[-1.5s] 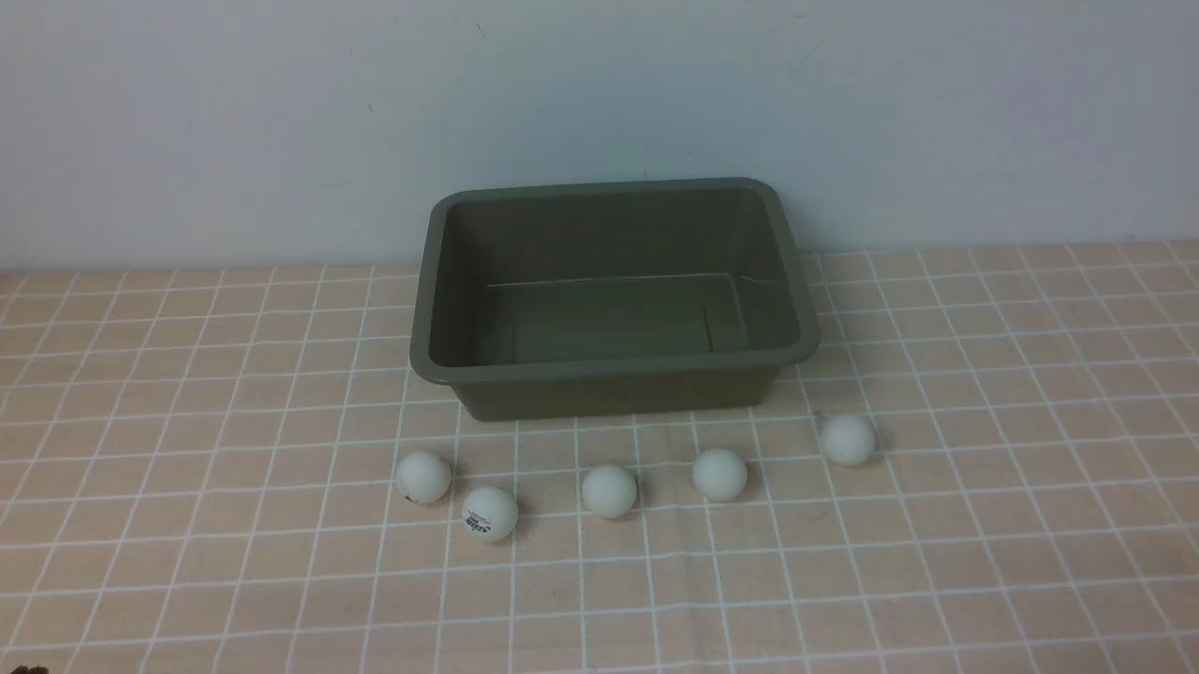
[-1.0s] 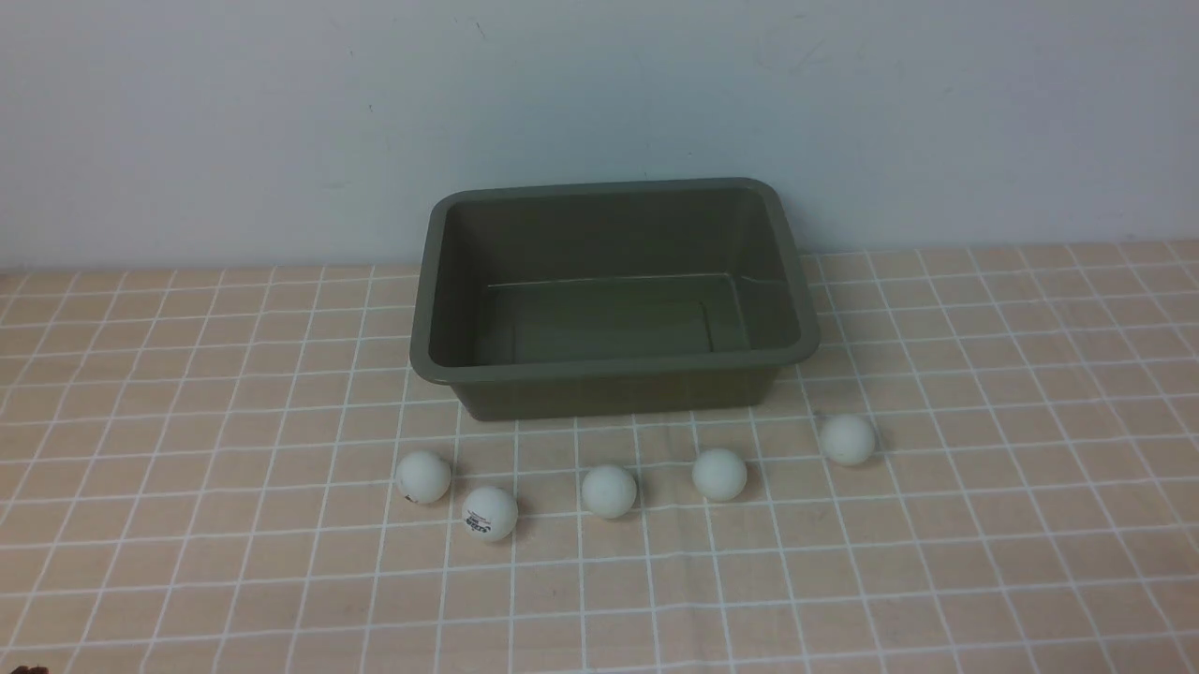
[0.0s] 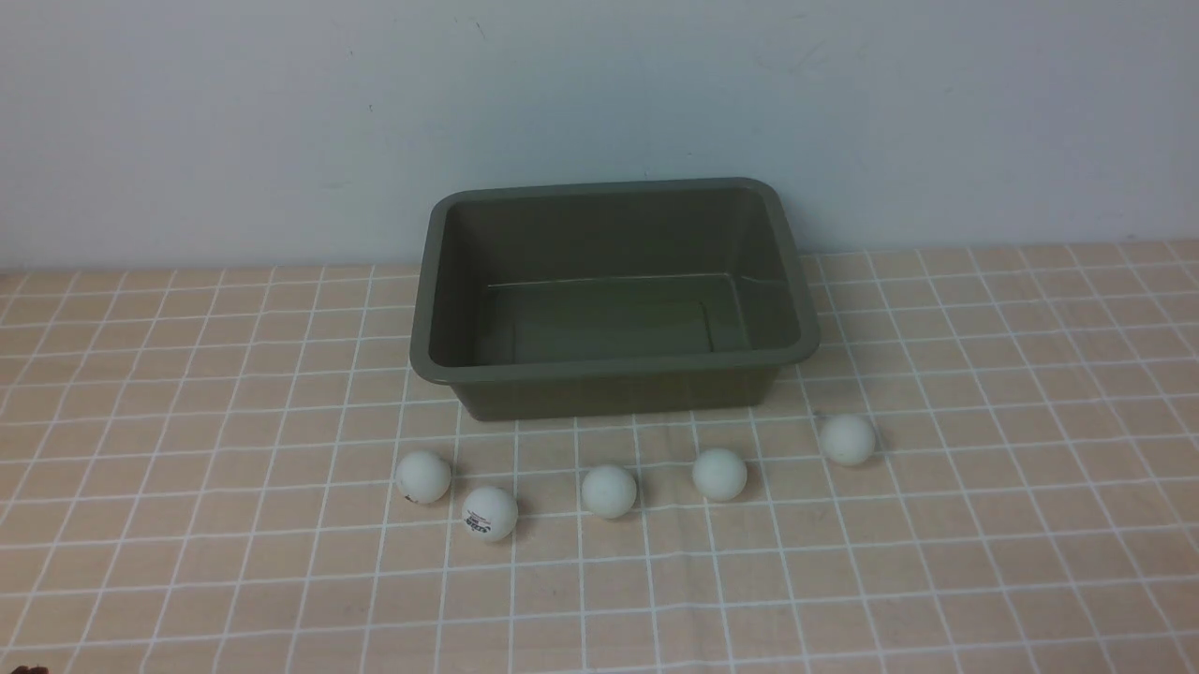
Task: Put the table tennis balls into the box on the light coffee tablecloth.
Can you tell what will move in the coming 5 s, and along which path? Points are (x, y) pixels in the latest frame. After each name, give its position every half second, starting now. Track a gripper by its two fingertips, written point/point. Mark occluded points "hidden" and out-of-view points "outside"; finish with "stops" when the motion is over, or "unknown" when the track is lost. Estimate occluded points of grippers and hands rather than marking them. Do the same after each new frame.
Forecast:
white table tennis ball: (489, 513) (484, 512) (480, 512) (473, 510) (461, 506) (456, 507) (452, 512) stops
robot's left gripper: outside outside outside outside outside (6, 571)/(6, 571) (118, 570)/(123, 571) (188, 455)/(244, 475) (319, 374)/(362, 388) (370, 416)/(413, 429) (393, 438)/(440, 457)

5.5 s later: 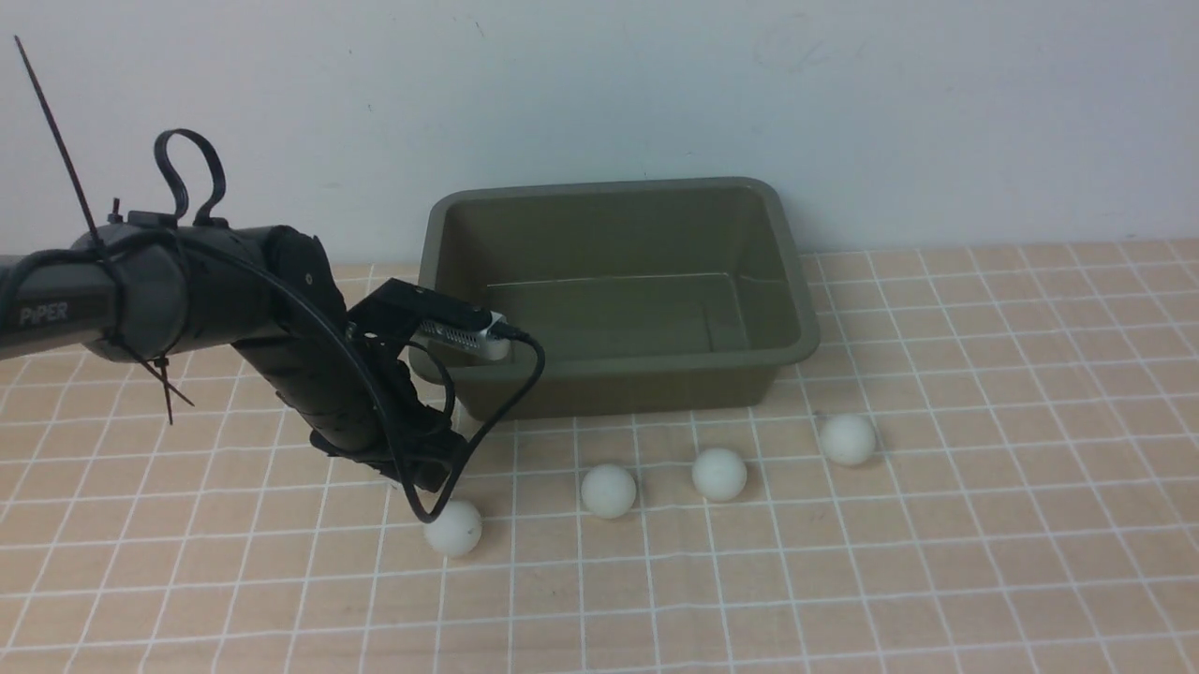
white table tennis ball: hidden hidden (534, 249) (563, 291) (593, 330) (599, 316) (605, 301) (621, 315) (635, 328) stops
white table tennis ball: (453, 526) (453, 523) (452, 519) (452, 513) (453, 507) (453, 507) (453, 507) (453, 507) hidden (528, 324) hidden
robot's left gripper: (398, 462)/(439, 480) (428, 381)/(472, 397) (509, 238)/(546, 259) (518, 223)/(562, 242) (437, 231)/(448, 234) (408, 567)/(416, 570) (411, 472)/(472, 499) (430, 495)/(495, 520) (491, 443)/(536, 461) (518, 278)/(560, 294) (505, 185)/(552, 191)

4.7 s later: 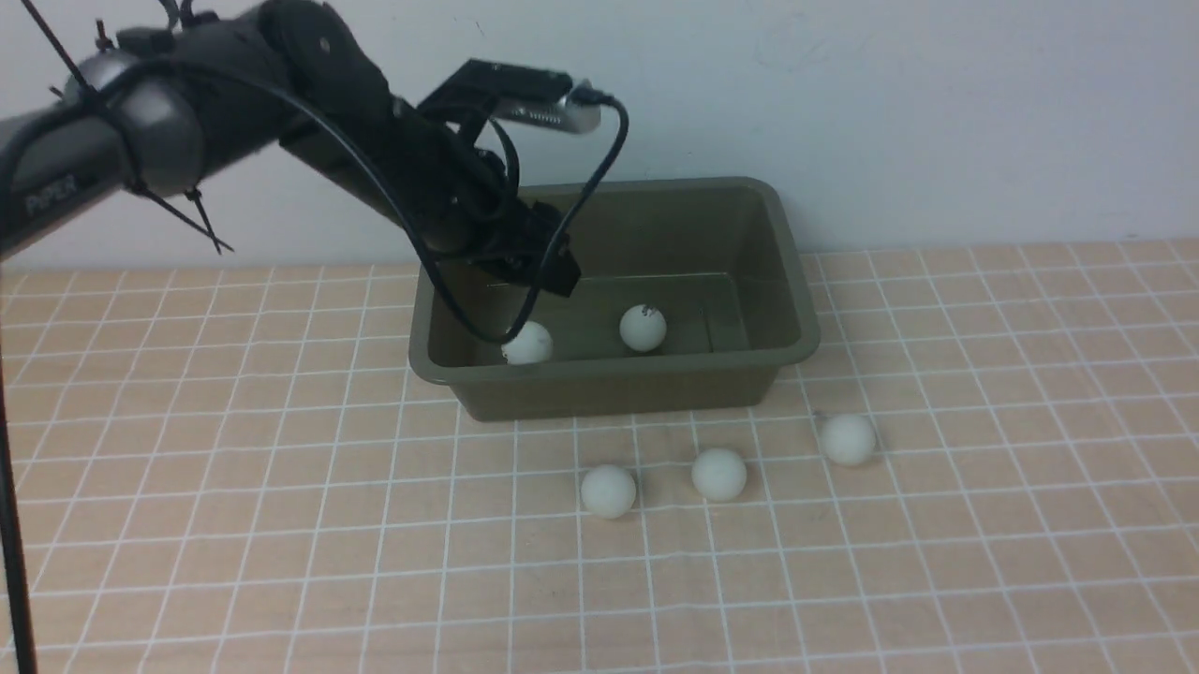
white table tennis ball: (526, 344) hidden (560, 374) hidden hidden hidden hidden (560, 374) stops
white table tennis ball: (609, 491) (609, 491) (609, 491) (609, 491) hidden hidden hidden hidden (492, 324) (493, 309) (497, 325)
robot's left gripper: (518, 268)/(570, 287) (501, 165)/(517, 167) (481, 411)/(481, 411) (558, 476)/(563, 481) (582, 471)/(635, 514) (606, 473)/(658, 512) (605, 429)/(649, 462) (515, 235)/(563, 261) (447, 230)/(509, 258) (292, 230)/(292, 231) (109, 214)/(109, 214)

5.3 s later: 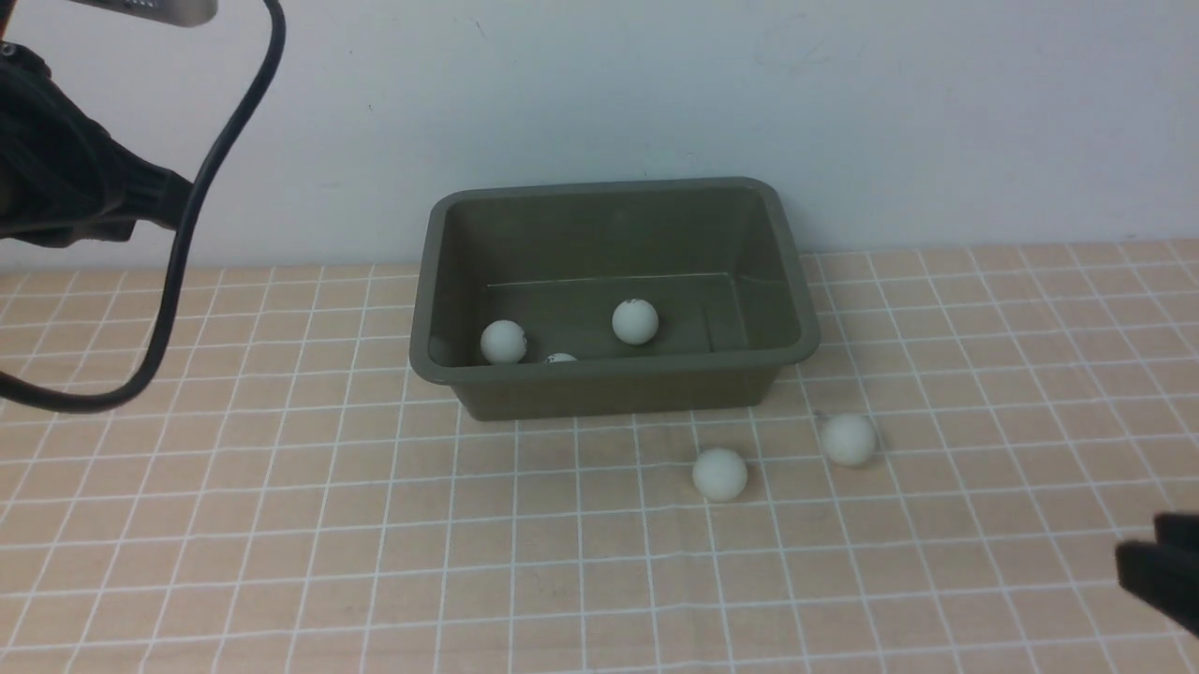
white table tennis ball: (635, 320) (635, 320) (635, 320) (635, 320) (635, 320) (635, 320) (635, 320) (635, 320) (635, 320) (627, 319) (605, 315)
white table tennis ball: (502, 341) (488, 365) hidden hidden hidden hidden hidden hidden hidden hidden hidden
white table tennis ball: (849, 438) (849, 438) (849, 438) (849, 438) (849, 438) hidden hidden hidden hidden (689, 326) (652, 280)
robot's left gripper: (122, 214)/(122, 214) (117, 237)/(117, 237) (116, 241)/(116, 241) (113, 250)/(113, 250) (109, 263)/(109, 263) (109, 263)/(109, 263) (109, 263)/(109, 263) (109, 263)/(109, 263) (109, 263)/(109, 263) (109, 262)/(109, 262) (113, 253)/(113, 253)
robot's right gripper: (1131, 574)/(1161, 550) (977, 378)/(1003, 367) (839, 406)/(895, 381) (826, 402)/(877, 383) (841, 405)/(895, 386) (831, 441)/(882, 422) (842, 436)/(880, 419) (760, 273)/(798, 262) (713, 281)/(750, 268) (776, 86)/(818, 75) (831, 135)/(840, 134)

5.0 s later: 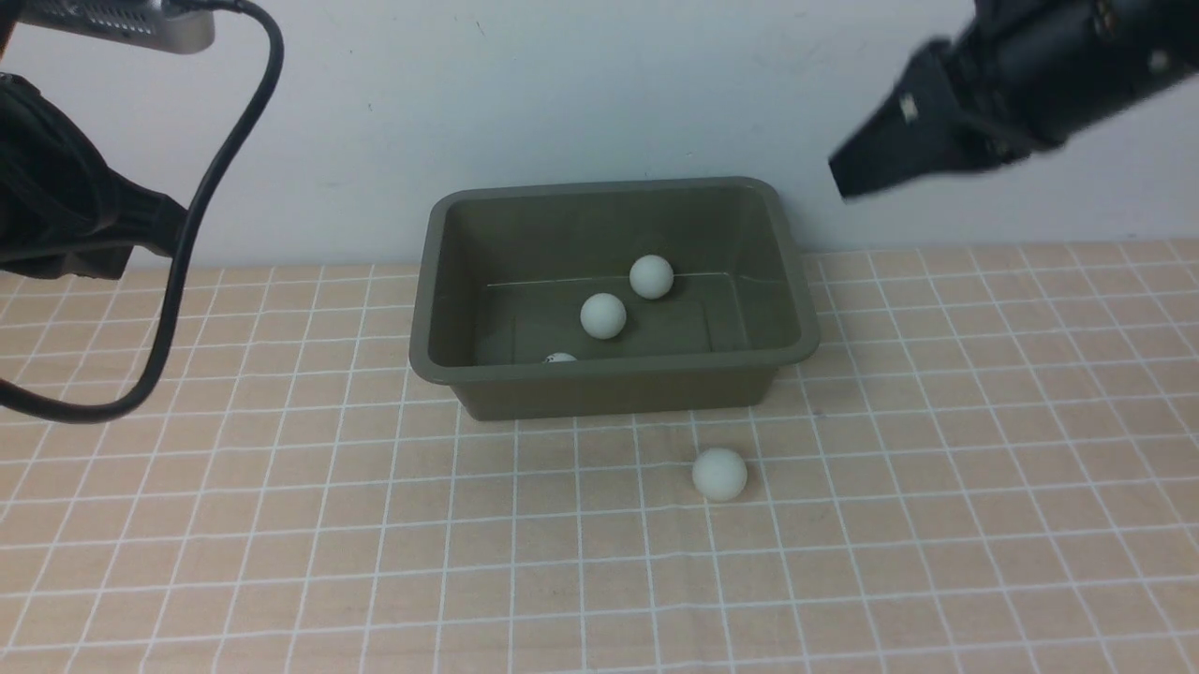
white table tennis ball: (719, 474) (719, 474) (719, 474) hidden hidden hidden hidden hidden hidden (635, 350) (616, 353)
robot's left gripper: (113, 253)/(113, 253) (119, 255)/(119, 255) (129, 266)/(129, 266) (129, 266)/(129, 266) (126, 276)/(126, 276) (126, 277)/(126, 277) (127, 276)/(127, 276) (129, 266)/(129, 266) (129, 266)/(129, 266) (148, 241)/(148, 241) (171, 183)/(171, 183)
robot's right gripper: (838, 169)/(846, 168) (788, 500)/(795, 493) (742, 475)/(755, 468) (685, 472)/(739, 445) (703, 462)/(755, 435) (702, 486)/(749, 460) (825, 412)/(867, 374) (723, 272)/(766, 247) (707, 261)/(750, 245) (782, 76)/(837, 47) outside

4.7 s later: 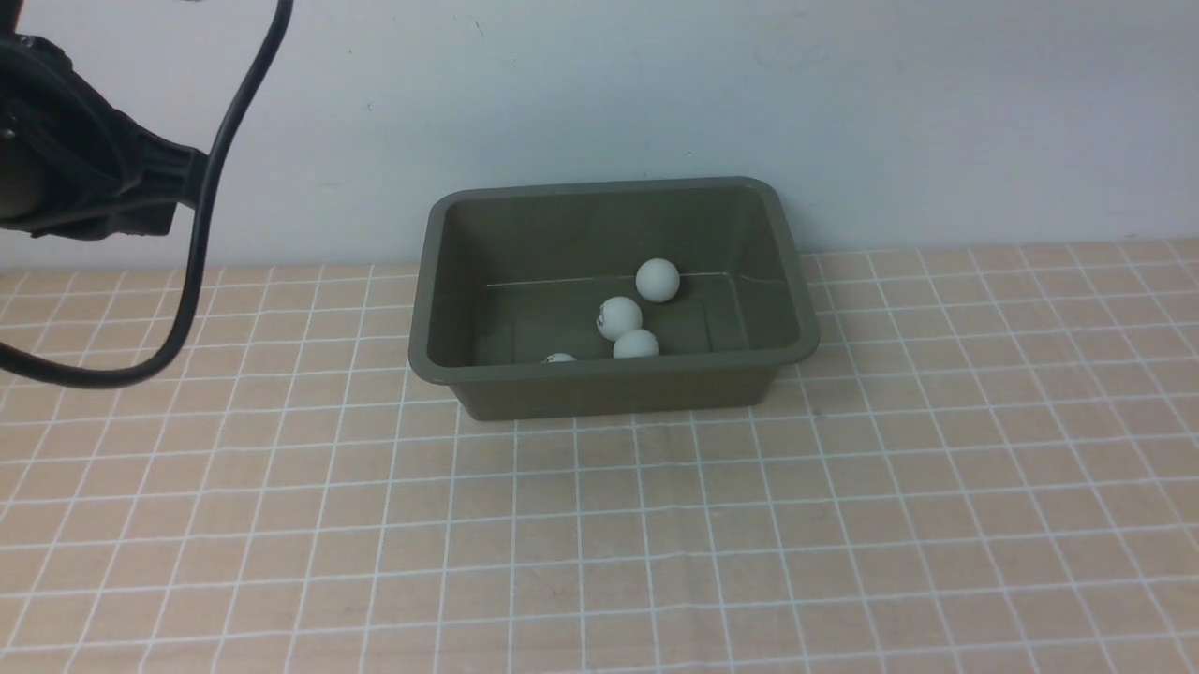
white table tennis ball: (635, 350) (604, 355) (594, 354) stops
robot's left gripper: (163, 208)/(163, 208) (178, 183)/(178, 183) (179, 183)/(179, 183) (179, 182)/(179, 182) (179, 187)/(179, 187) (179, 187)/(179, 187) (194, 188)/(194, 188) (282, 126)/(282, 126) (289, 98)/(289, 98) (49, 238)/(49, 238) (15, 559)/(15, 559)

